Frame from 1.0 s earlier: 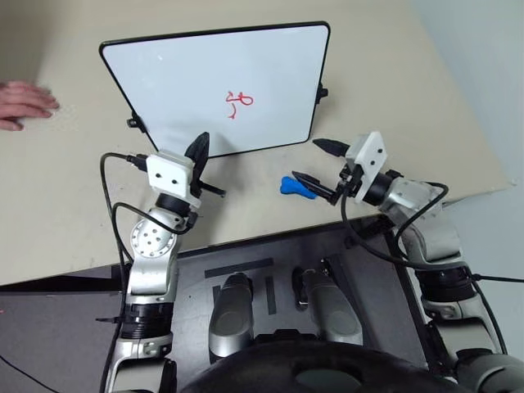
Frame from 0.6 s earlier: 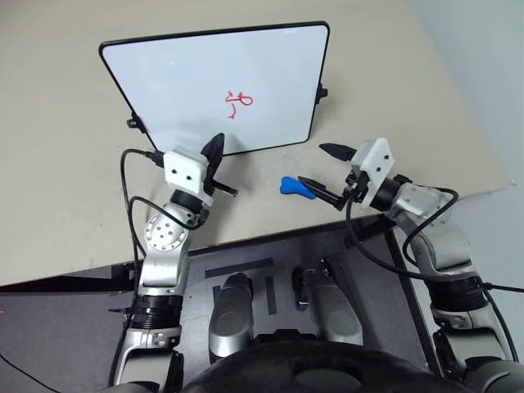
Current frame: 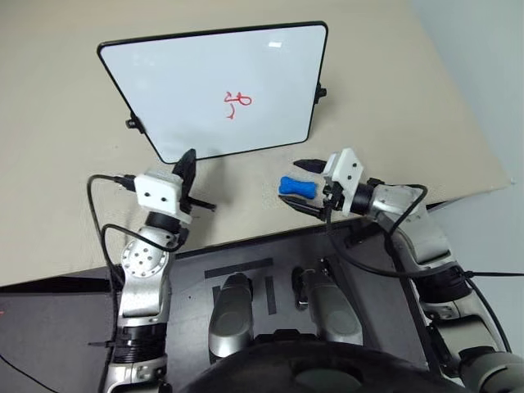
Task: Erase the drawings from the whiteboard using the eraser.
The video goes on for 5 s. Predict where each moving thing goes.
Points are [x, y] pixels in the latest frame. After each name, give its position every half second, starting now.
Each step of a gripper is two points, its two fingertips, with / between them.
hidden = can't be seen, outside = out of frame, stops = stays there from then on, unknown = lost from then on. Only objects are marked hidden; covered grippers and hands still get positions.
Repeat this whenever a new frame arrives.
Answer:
blue bone-shaped eraser: [298, 188] [298, 188] [298, 188] [300, 183] [296, 187] [277, 155] [257, 124] [244, 95] [236, 77] [228, 91] [224, 118]
left gripper: [192, 149]/[195, 150] [200, 152]/[203, 153] [202, 151]/[206, 152] [205, 149]/[208, 150] [206, 145]/[209, 146] [200, 146]/[204, 147] [195, 147]/[199, 148] [193, 147]/[196, 148] [194, 144]/[197, 145] stops
right gripper: [293, 163]/[278, 196] [295, 179]/[283, 212] [295, 179]/[284, 211] [296, 176]/[286, 208] [292, 186]/[287, 191] [272, 156]/[269, 161] [252, 126]/[251, 132] [238, 99]/[238, 106] [230, 81]/[230, 89] [223, 95]/[223, 101] [220, 122]/[220, 128]

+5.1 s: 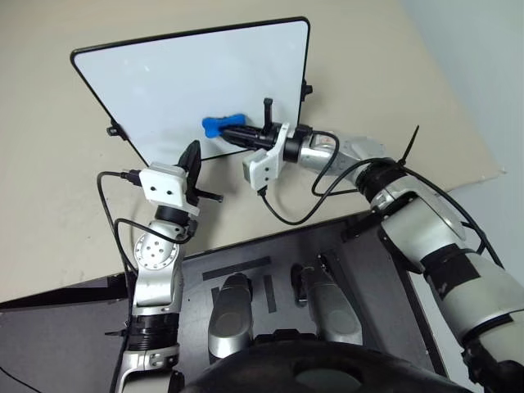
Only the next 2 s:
blue bone-shaped eraser: [224, 124] [227, 118] [257, 138] [285, 173] [287, 190]
right gripper: [219, 128]/[220, 134] [223, 121]/[223, 128] [252, 140]/[251, 146] [280, 166]/[277, 177] [284, 147]/[273, 192]

